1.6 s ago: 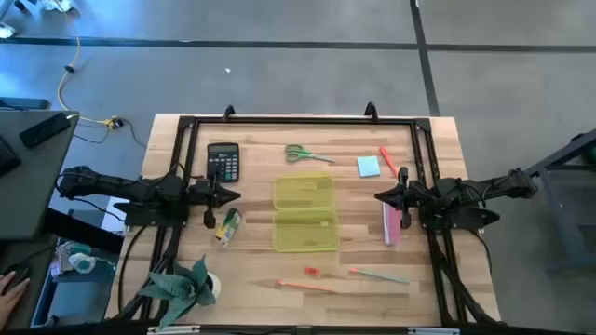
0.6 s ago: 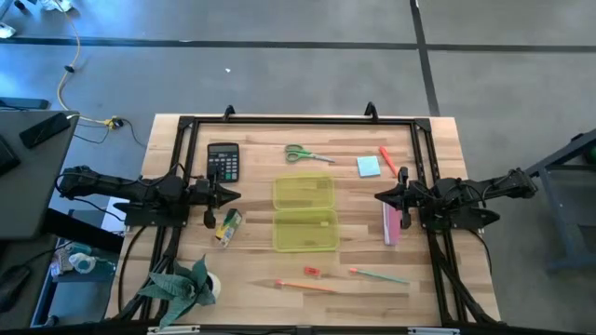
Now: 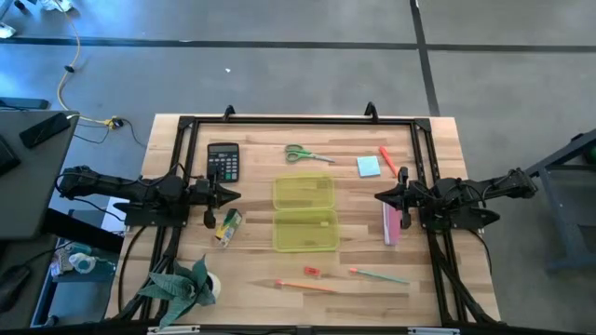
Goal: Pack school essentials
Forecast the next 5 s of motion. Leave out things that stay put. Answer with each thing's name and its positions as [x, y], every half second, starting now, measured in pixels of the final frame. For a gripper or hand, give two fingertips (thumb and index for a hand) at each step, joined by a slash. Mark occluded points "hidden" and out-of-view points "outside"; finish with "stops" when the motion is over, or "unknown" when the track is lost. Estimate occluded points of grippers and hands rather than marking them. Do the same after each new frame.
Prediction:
human hand: outside outside outside outside outside outside outside outside outside [240, 331]/[237, 320] [245, 328]/[248, 313]
robot's left gripper: [241, 197]/[241, 197] [241, 197]/[241, 197] [241, 197]/[241, 197] [241, 197]/[241, 197] [241, 201]/[241, 202] [241, 195]/[240, 207] [232, 167]/[234, 181] [248, 134]/[254, 146] [275, 123]/[278, 135] [294, 125]/[296, 136] [296, 138]/[298, 148]

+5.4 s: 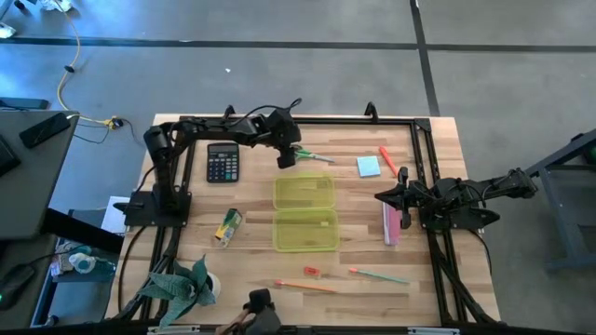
robot's left gripper: [295, 140]/[297, 150] [292, 144]/[294, 153] [291, 149]/[292, 157] [291, 149]/[292, 156] [291, 153]/[291, 154] [291, 152]/[291, 156] [290, 153]/[290, 154] [292, 155]/[292, 155] [293, 147]/[293, 147] [287, 131]/[290, 137] [289, 136]/[291, 141]

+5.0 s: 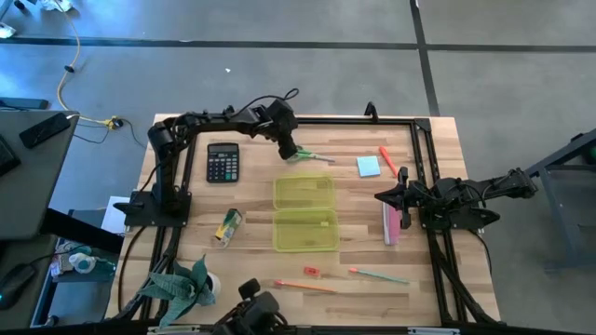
green-handled scissors: [304, 154] [304, 154] [304, 154] [304, 153] [304, 150] [304, 156] [303, 188] [299, 221] [295, 227] stops
robot's left gripper: [289, 136]/[291, 141] [289, 141]/[291, 146] [288, 144]/[290, 149] [288, 147]/[289, 147] [289, 146]/[289, 146] [291, 149]/[291, 149] [289, 173]/[289, 173] [284, 212]/[284, 212] stops

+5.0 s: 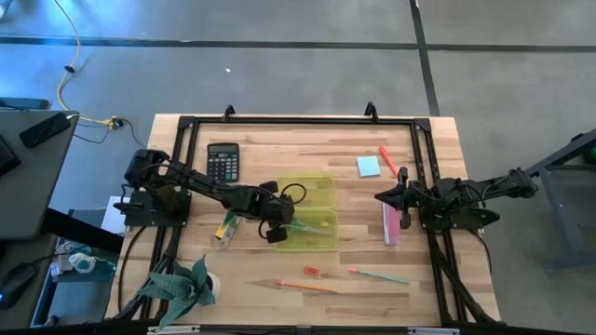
robot's left gripper: [284, 211]/[284, 215] [286, 207]/[286, 212] [286, 198]/[287, 203] [287, 180]/[288, 186] [290, 163]/[291, 168] [292, 155]/[293, 160] [291, 149]/[292, 154] [291, 152]/[292, 157] [292, 151]/[293, 156] stops
robot's right gripper: [374, 196]/[374, 196] [374, 196]/[374, 196] [374, 196]/[374, 196] [374, 196]/[374, 196] [374, 196]/[374, 196] [375, 193]/[375, 193] [383, 170]/[383, 170] [424, 128]/[425, 127] [440, 117]/[447, 114] [421, 120]/[429, 116] [398, 117]/[405, 113]

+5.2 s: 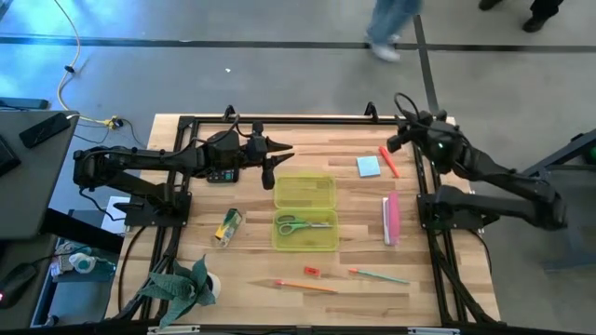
orange marker: [389, 162] [389, 162] [389, 162] [389, 162] [389, 162] [389, 162] [389, 162] [388, 162] [389, 161] [383, 161] [354, 180]
robot's right gripper: [395, 115]/[401, 112] [387, 132]/[393, 129] [380, 147]/[385, 144] [382, 154]/[388, 151] [380, 157]/[390, 151] [380, 156]/[389, 152] [380, 159]/[389, 155] [382, 159]/[383, 159] [384, 159]/[386, 158] [380, 149]/[381, 149] [344, 156]/[345, 155]

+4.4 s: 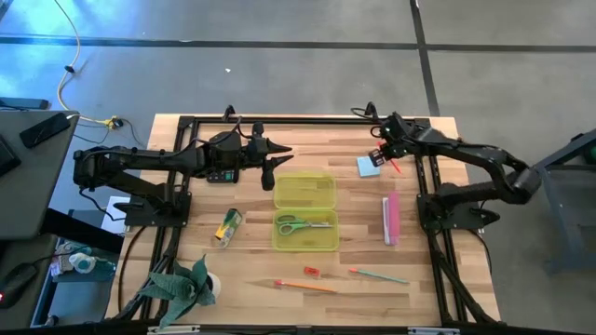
orange marker: [389, 157] [360, 176] [331, 195] [316, 212] [316, 223] [315, 238] stops
robot's left gripper: [292, 150]/[294, 155] [291, 152]/[293, 157] [288, 157]/[290, 162] [285, 162]/[286, 167] [283, 163]/[285, 168] [283, 163]/[285, 168] [289, 184]/[289, 189] [286, 225]/[285, 231] [278, 239]/[277, 246] [283, 246]/[282, 256] [282, 263]/[279, 274]
robot's right gripper: [382, 151]/[383, 151] [352, 150]/[353, 149] [321, 185]/[322, 184] [310, 210]/[310, 208] [306, 221]/[306, 219] [306, 222]/[307, 213] [313, 206]/[314, 198] [319, 200]/[321, 192] [324, 213]/[326, 204] [329, 212]/[330, 204] [330, 212]/[333, 204]

